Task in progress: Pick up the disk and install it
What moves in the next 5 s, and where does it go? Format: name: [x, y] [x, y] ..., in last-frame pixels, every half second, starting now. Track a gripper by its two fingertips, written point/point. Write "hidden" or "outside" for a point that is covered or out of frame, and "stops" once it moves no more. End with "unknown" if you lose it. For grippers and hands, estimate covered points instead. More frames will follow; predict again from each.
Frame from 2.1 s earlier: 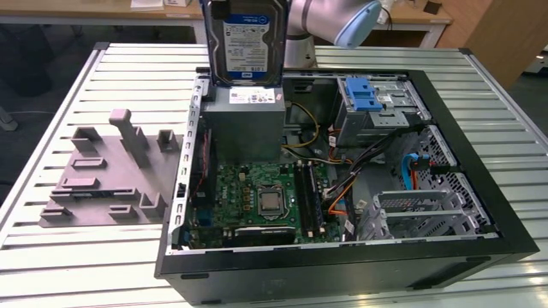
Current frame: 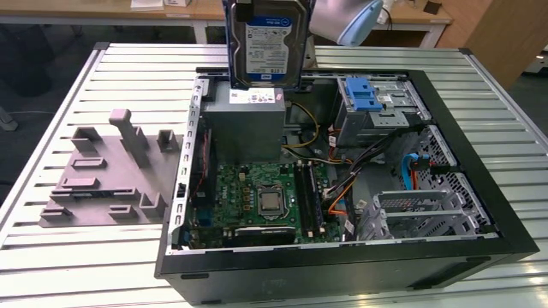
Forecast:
hard disk in blue caddy: [267, 41] [269, 46] [272, 48] [280, 49] [287, 49] [289, 49] [289, 49] [290, 50] [291, 53] [293, 55] [299, 56]
gripper: [239, 10]/[238, 20] [239, 14]/[238, 25] [241, 17]/[240, 28] [249, 18]/[249, 29] [258, 18]/[258, 30] [259, 18]/[260, 30] [259, 19]/[260, 30] [260, 19]/[260, 30] [260, 22]/[260, 34] [262, 26]/[262, 38] [269, 28]/[269, 39]

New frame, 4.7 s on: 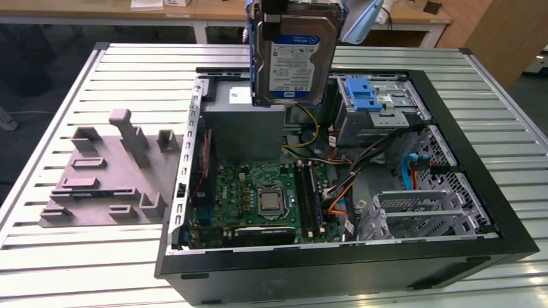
hard disk in blue caddy: [294, 56] [301, 57] [306, 58] [307, 59] [308, 60] [310, 61] [312, 61] stops
gripper: [263, 27]/[263, 39] [273, 28]/[274, 39] [278, 29]/[278, 40] [278, 30]/[279, 42] [278, 31]/[279, 43] [278, 31]/[279, 43] [281, 31]/[282, 43] stops

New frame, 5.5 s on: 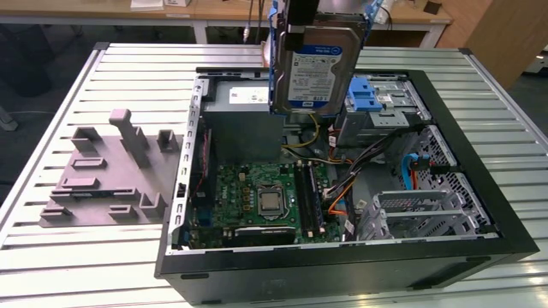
hard disk in blue caddy: [315, 66] [318, 75] [324, 80] [330, 81] [333, 84] [336, 92] [340, 103] [349, 111] [353, 118] [359, 126] [365, 133]
gripper: [285, 37]/[286, 49] [286, 45]/[287, 58] [287, 52]/[288, 65] [298, 52]/[299, 66] [300, 54]/[302, 68] [302, 63]/[304, 78] [304, 75]/[306, 91] [310, 82]/[313, 99] [318, 87]/[321, 105] [320, 99]/[323, 117] [329, 103]/[333, 122]

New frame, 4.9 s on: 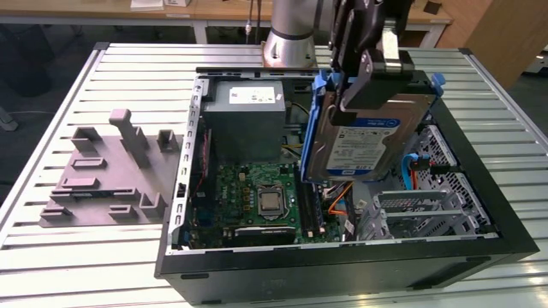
hard disk in blue caddy: [365, 133] [368, 134] [370, 134] [370, 134] [372, 137] [375, 140] [378, 143] [378, 144] [380, 145] [382, 150] [390, 151]
gripper: [327, 103]/[330, 122] [334, 104]/[337, 123] [334, 104]/[337, 124] [334, 104]/[338, 124] [335, 107]/[338, 127] [336, 112]/[340, 133] [342, 114]/[346, 134] [342, 114]/[347, 134] [342, 114]/[347, 134] [344, 118]/[348, 139] [352, 122]/[357, 143]

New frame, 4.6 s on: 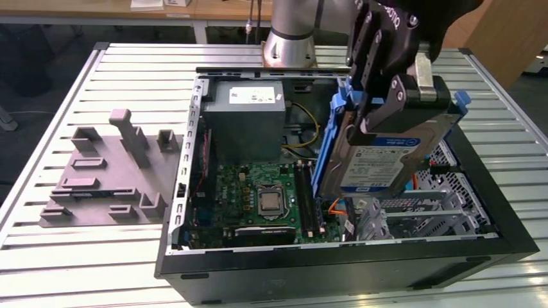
hard disk in blue caddy: [383, 151] [391, 152] [400, 153] [408, 154] [417, 154] [425, 155] [431, 156] [438, 156] [444, 157] [448, 158] [452, 159]
gripper: [344, 120]/[349, 141] [355, 122]/[360, 143] [374, 123]/[380, 145] [386, 125]/[393, 146] [387, 127]/[395, 148] [393, 129]/[402, 150] [402, 129]/[411, 150] [410, 129]/[420, 150] [417, 130]/[427, 151] [423, 132]/[433, 152] [427, 133]/[437, 154]

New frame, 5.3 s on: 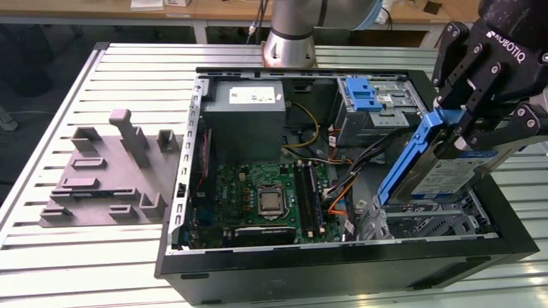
hard disk in blue caddy: [455, 160] [455, 160] [455, 161] [454, 162] [453, 164] [452, 165] [450, 167] [450, 168] [449, 169] stops
gripper: [429, 135]/[439, 155] [429, 135]/[439, 156] [429, 136]/[440, 156] [430, 137]/[440, 158] [429, 138]/[439, 159] [428, 141]/[438, 161] [427, 143]/[437, 163] [426, 144]/[436, 165] [426, 146]/[435, 167] [425, 148]/[435, 169] [424, 151]/[433, 171]

